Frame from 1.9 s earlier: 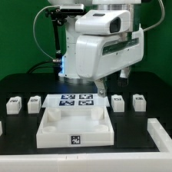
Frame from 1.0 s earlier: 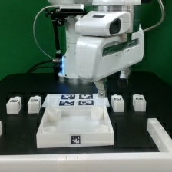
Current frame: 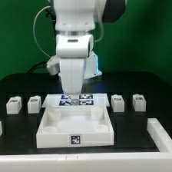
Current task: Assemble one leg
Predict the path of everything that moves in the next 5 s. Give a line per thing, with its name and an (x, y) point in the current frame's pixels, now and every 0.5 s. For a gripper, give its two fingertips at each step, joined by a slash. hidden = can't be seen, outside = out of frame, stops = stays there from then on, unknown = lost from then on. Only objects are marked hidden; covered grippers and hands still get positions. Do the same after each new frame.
white square tabletop: (76, 126) (76, 126) (76, 126) (76, 126) (76, 126) (86, 127) (110, 132) (117, 135) stops
gripper: (75, 104)/(76, 93) (75, 105)/(75, 95) (73, 118)/(73, 106) (72, 114)/(72, 110) (72, 112)/(72, 111) (77, 114)/(77, 113) (106, 119)/(106, 118) (117, 123)/(117, 122) (119, 125)/(119, 122) (120, 129)/(117, 118) (120, 129)/(117, 117)

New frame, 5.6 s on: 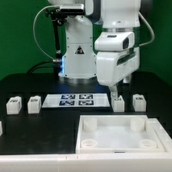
white tagged table leg: (139, 102) (139, 102) (139, 102) (139, 102) (139, 102) (139, 102) (140, 100) (142, 96) (144, 91) (150, 77) (160, 68)
gripper: (117, 97)/(126, 90) (118, 94)/(139, 90) (136, 91)/(158, 88) (132, 91)/(154, 90) (135, 95)/(158, 95) (132, 100)/(154, 101) (134, 101)/(149, 102) (137, 101)/(147, 102) (140, 83)/(151, 83) (143, 74)/(154, 74) (160, 59)/outside

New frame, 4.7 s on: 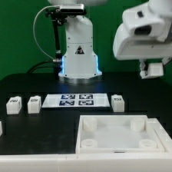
white tagged table leg: (152, 71) (166, 66) (158, 86) (155, 97) (153, 109) (152, 121) (153, 125) stops
gripper: (149, 67)/(161, 66) (161, 61)/outside (149, 79)/(163, 78) (146, 87)/(160, 85) (145, 103)/(159, 102) (142, 114)/(155, 112) (144, 119)/(157, 117) (136, 121)/(164, 117) (135, 121)/(165, 117) (145, 116)/outside (140, 121)/(170, 112)

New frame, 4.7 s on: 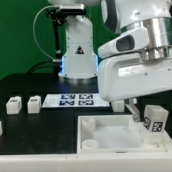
gripper: (143, 120)/outside (137, 120)/(168, 111) (146, 117)/(162, 114) (146, 117)/(161, 119) (151, 117)/(162, 122) (150, 116)/(165, 125) (141, 118)/outside (139, 124)/(170, 118) (145, 122)/(162, 122) (144, 120)/(155, 125) (148, 119)/(159, 126)

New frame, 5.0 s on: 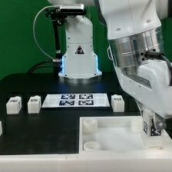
gripper: (148, 119)/(159, 126) (139, 121)/(170, 125) (138, 126)/outside (146, 124)/(162, 124) (151, 122)/(160, 126) (154, 121)/(163, 127) (139, 122)/(170, 127) (134, 127)/(170, 123) (143, 126)/(163, 125) (145, 124)/(158, 127) (157, 122)/(159, 128)

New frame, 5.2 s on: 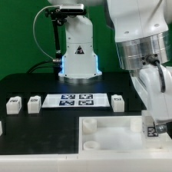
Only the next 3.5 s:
white square tabletop: (119, 138) (119, 138) (119, 138) (119, 138) (119, 138) (118, 137) (115, 137) (111, 137)
white tagged table leg: (152, 130) (152, 130) (152, 130) (152, 130) (153, 130) (151, 130) (147, 129) (144, 129)
gripper: (155, 121)/(160, 129) (143, 121)/(170, 128) (136, 125)/(170, 124) (144, 125)/(163, 125) (149, 123)/(161, 127) (158, 121)/(160, 128) (157, 120)/(156, 131) (156, 115)/(158, 129)

